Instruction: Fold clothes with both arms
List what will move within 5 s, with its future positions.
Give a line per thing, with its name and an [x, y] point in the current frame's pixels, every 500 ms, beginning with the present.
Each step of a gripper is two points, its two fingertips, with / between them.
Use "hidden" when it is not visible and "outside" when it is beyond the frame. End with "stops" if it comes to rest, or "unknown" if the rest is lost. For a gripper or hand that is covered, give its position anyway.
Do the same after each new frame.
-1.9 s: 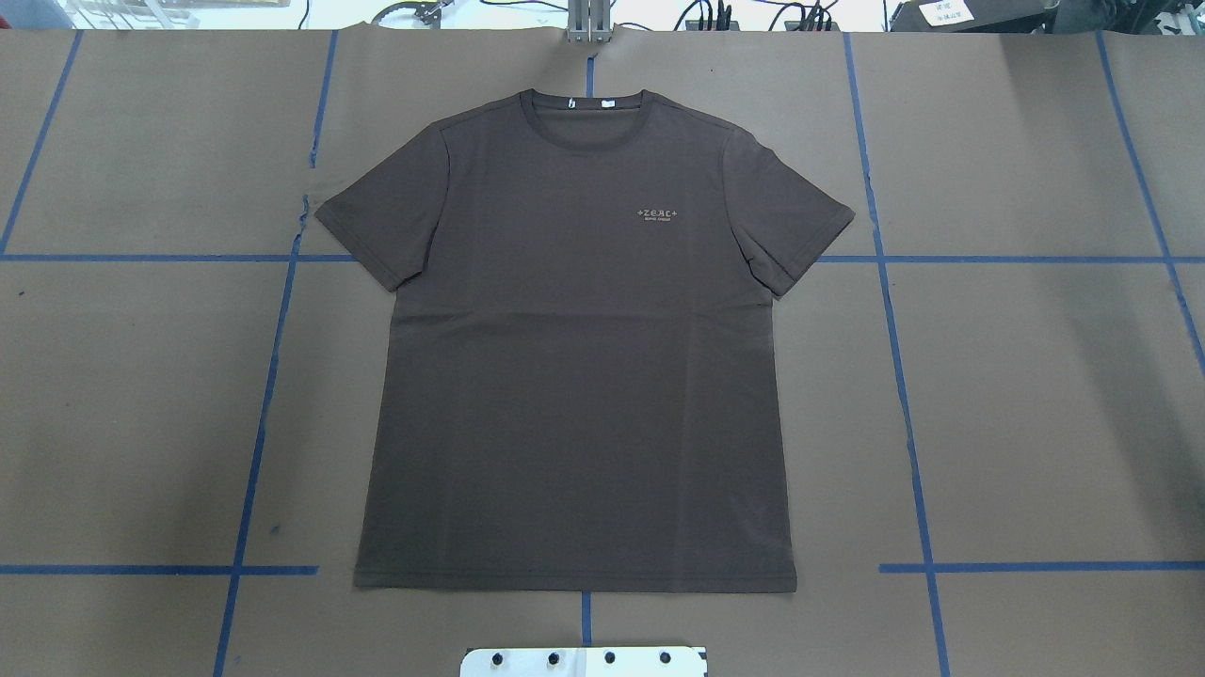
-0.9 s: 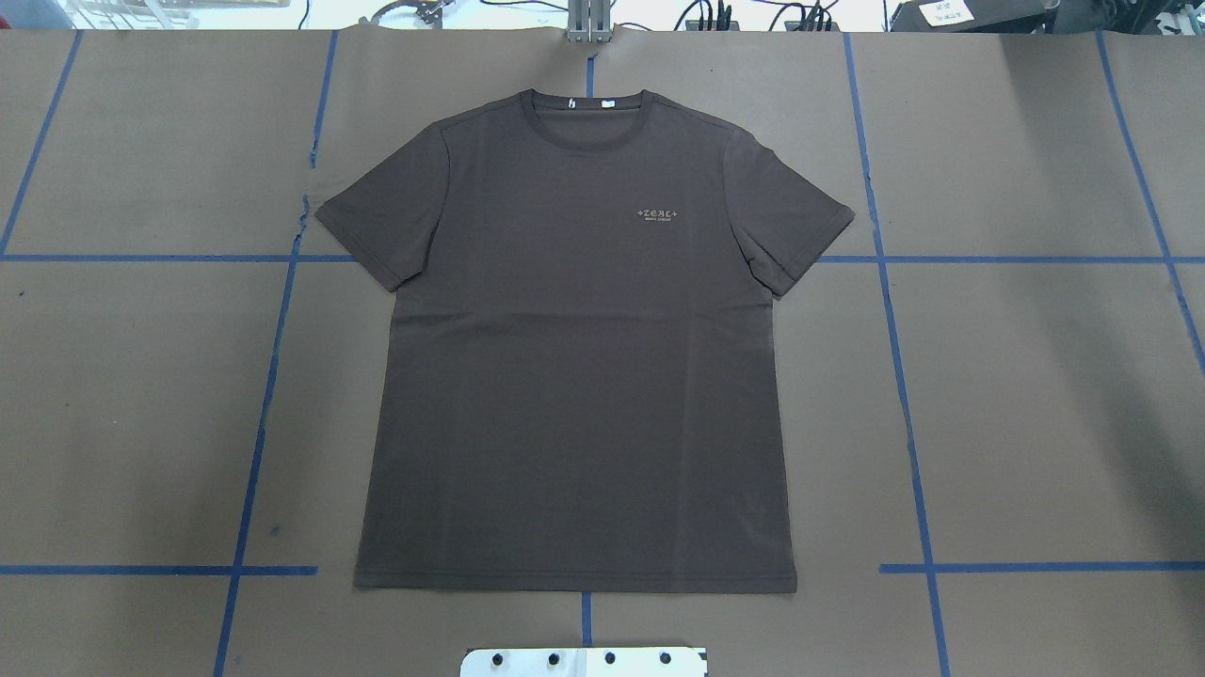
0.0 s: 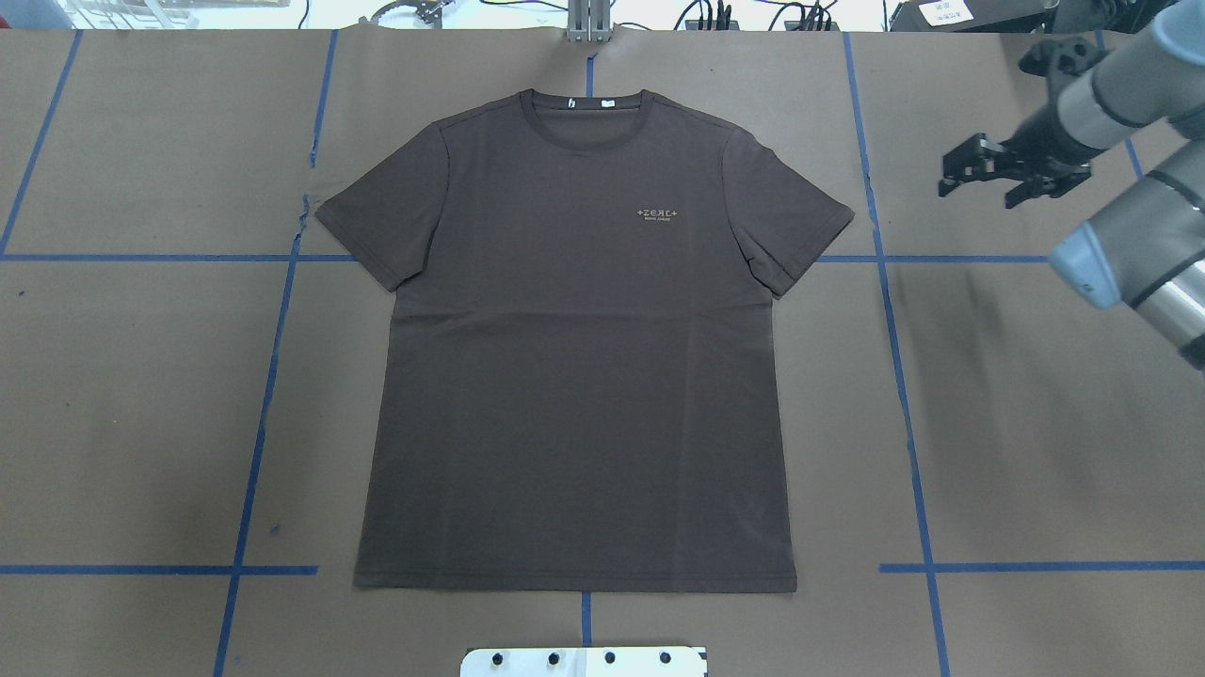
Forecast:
robot's left gripper: outside outside outside outside outside outside outside outside outside outside [83, 162]/[140, 169]
robot's right gripper: [926, 187]/[987, 200] [864, 178]/[919, 197] [828, 191]/[882, 208] [822, 202]/[871, 217] [832, 213]/[856, 220] [826, 206]/[828, 207] [745, 179]/[746, 180] [706, 173]/[709, 175] [687, 169]/[717, 184] [768, 153]/[825, 187] [922, 177]/[981, 214]

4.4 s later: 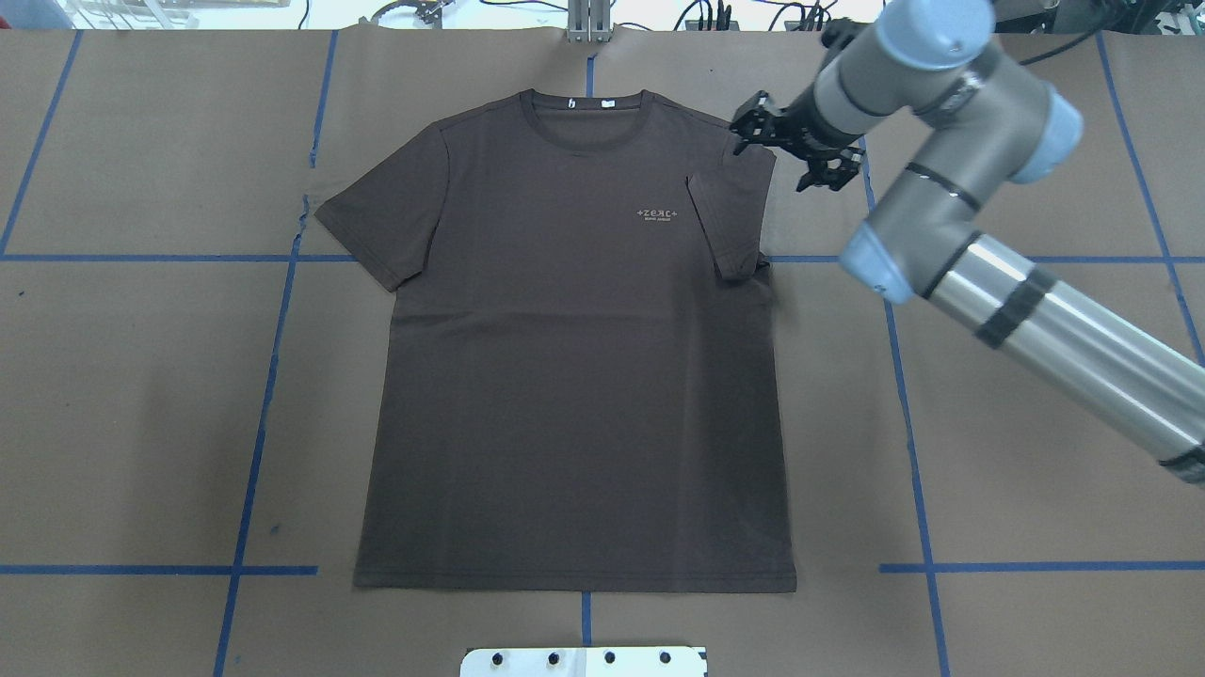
robot's left gripper: outside [51, 162]/[107, 172] [220, 184]/[280, 184] [277, 197]/[331, 201] [299, 206]/[341, 208] [311, 210]/[347, 213] [316, 212]/[346, 214] [335, 211]/[339, 211] [378, 199]/[380, 199] [444, 200]/[445, 200] [460, 190]/[461, 190]
robot's right gripper: [748, 154]/[805, 187] [902, 171]/[961, 208] [988, 199]/[1049, 233] stops

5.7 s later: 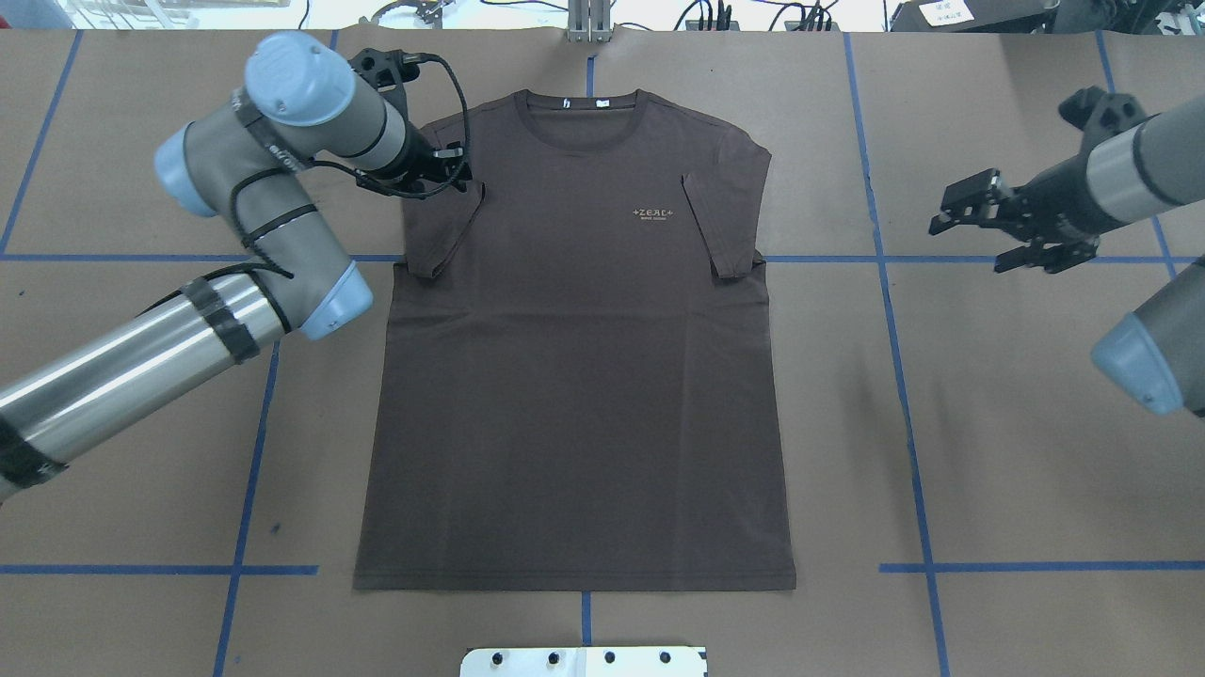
robot's left gripper: [427, 193]/[461, 187] [395, 223]/[435, 214] [383, 234]/[423, 225] [380, 237]/[421, 228] [375, 241]/[415, 231] [374, 241]/[415, 231] [376, 240]/[417, 230] [363, 298]/[404, 284] [355, 451]/[397, 434] [351, 551]/[395, 535] [350, 571]/[393, 556]
robot's right gripper: [927, 234]/[988, 269] [832, 362]/[894, 405] [780, 508]/[840, 550] [752, 556]/[807, 603] [752, 548]/[807, 593] [760, 550]/[806, 587] [775, 562]/[788, 574] [776, 561]/[778, 563] stops

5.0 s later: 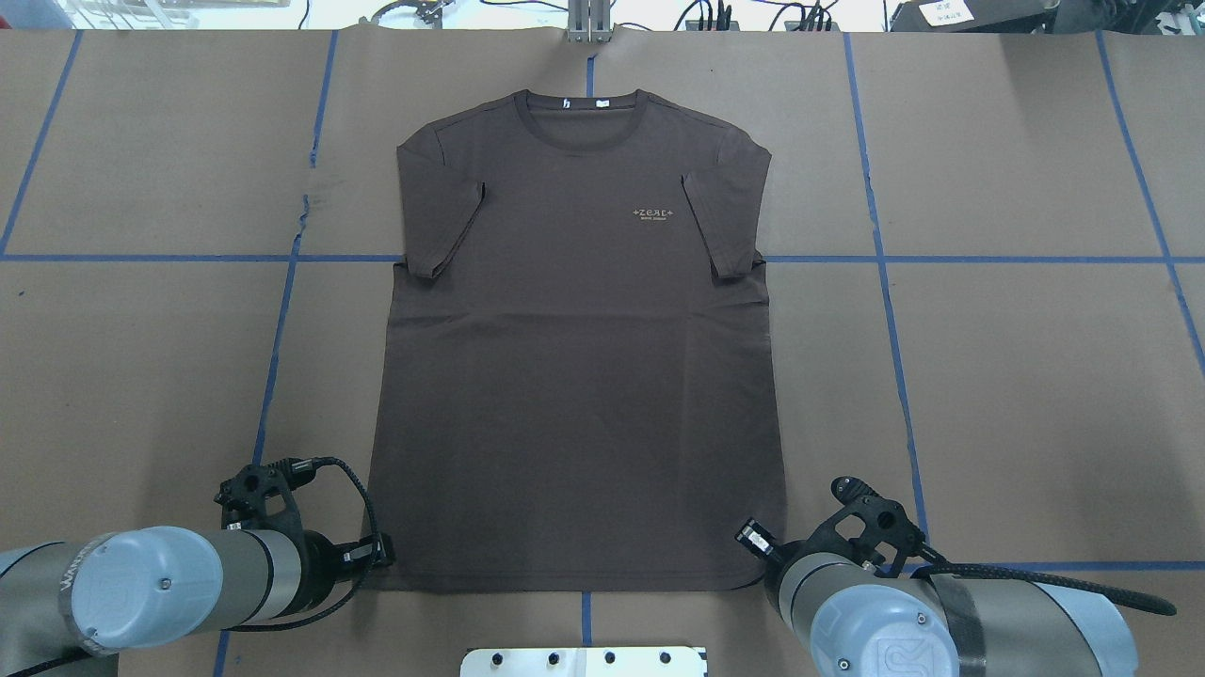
dark grey T-shirt: [580, 350] [580, 353] [580, 358] [582, 343] [586, 297] [585, 266] [585, 255] [584, 244] stops
robot's left gripper: [350, 571]/[393, 556] [376, 576]/[379, 575] [388, 597]/[390, 596] [433, 538]/[434, 538] [431, 317]/[432, 317] [406, 214]/[407, 213] [404, 187]/[404, 187] [402, 164]/[402, 164] [398, 163]/[399, 162] [397, 161]/[405, 158] [402, 157]/[412, 153]
robot's right gripper: [775, 555]/[776, 556] [775, 556]/[777, 558] [779, 574]/[781, 575] [788, 516]/[790, 518] [773, 356]/[775, 357] [773, 227]/[775, 228] [757, 166]/[758, 167] [754, 145]/[755, 146] [749, 148]/[753, 151] [723, 129]/[751, 154] [735, 172]/[766, 200]

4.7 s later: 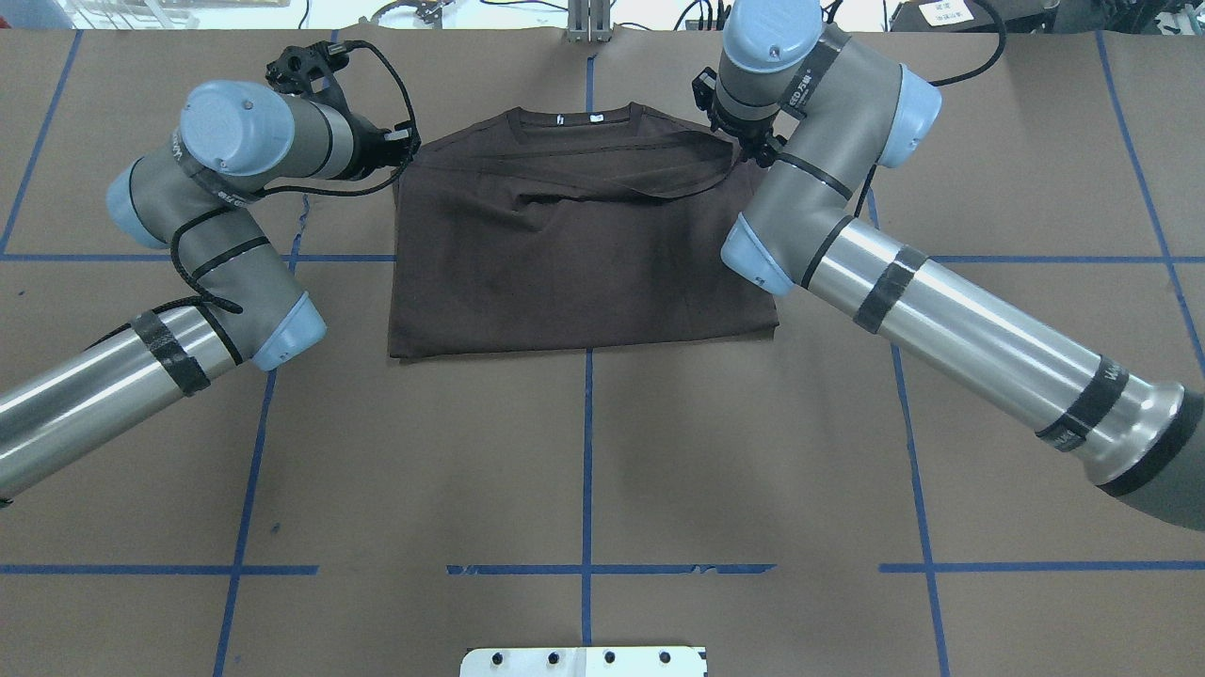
dark grey T-shirt: [584, 237] [584, 237] [584, 237] [584, 237] [584, 237] [602, 263] [652, 353] [712, 493] stops
robot's left gripper: [400, 159]/[409, 155] [402, 157]/[412, 153] [403, 161]/[413, 157] [398, 165]/[409, 161] [395, 167]/[406, 163] [396, 167]/[407, 163] [432, 191]/[449, 185] [443, 254]/[494, 229] [461, 334]/[509, 310] [467, 399]/[500, 386] [459, 432]/[494, 419]
robot's right gripper: [721, 135]/[749, 162] [752, 216]/[785, 245] [759, 278]/[798, 311] [752, 298]/[791, 329] [757, 311]/[781, 330] [766, 337]/[767, 338] [801, 561]/[802, 562] outside [775, 538]/[840, 589] [757, 430]/[825, 494] [747, 422]/[814, 486]

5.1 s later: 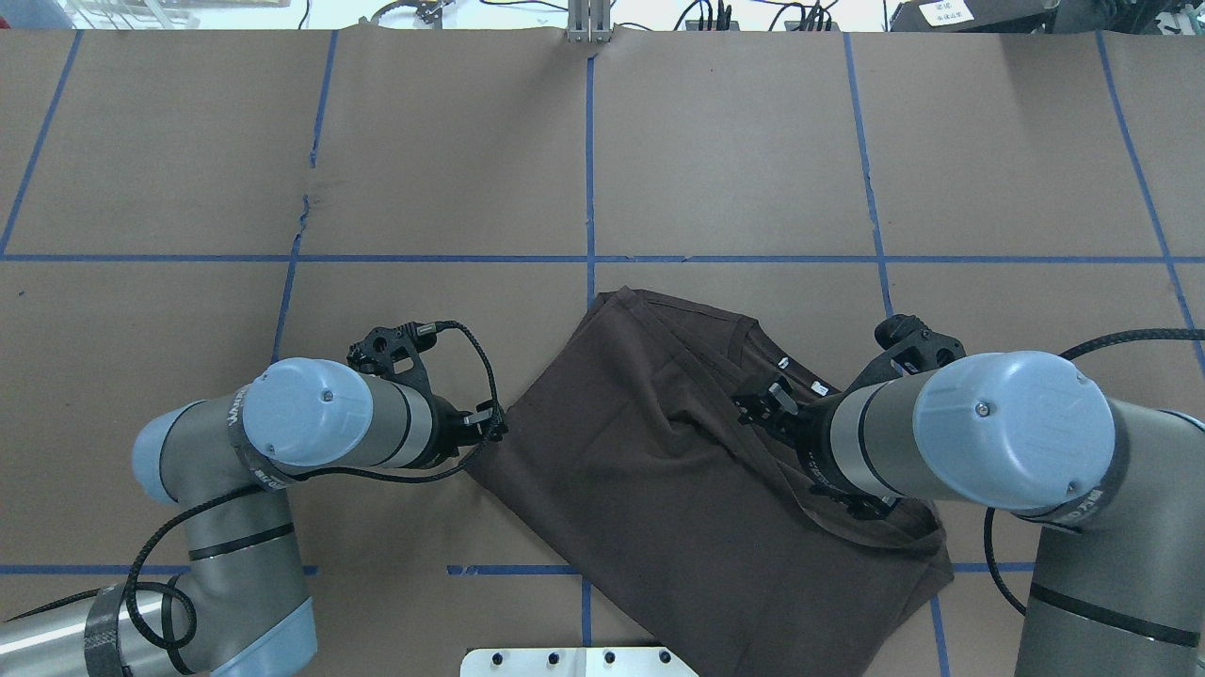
dark grey T-shirt: [712, 493] [712, 493] [712, 493] [712, 493] [712, 493] [694, 485] [660, 434] [614, 363] [593, 331] stops
robot's left gripper: [461, 444]/[498, 431] [452, 461]/[495, 446] [450, 466]/[490, 452] [457, 468]/[490, 456] [474, 464]/[480, 462] [456, 446]/[458, 446] [460, 301]/[461, 301] [491, 158]/[492, 158] [480, 133]/[509, 129] [442, 165]/[475, 161] [434, 175]/[466, 171]
robot's right gripper: [748, 420]/[814, 483] [749, 417]/[814, 479] [748, 413]/[813, 476] [750, 411]/[815, 473] [752, 410]/[816, 472] [755, 405]/[819, 467] [756, 399]/[820, 462] [748, 390]/[812, 454] [707, 384]/[769, 445] [659, 390]/[711, 431] [644, 449]/[690, 463]

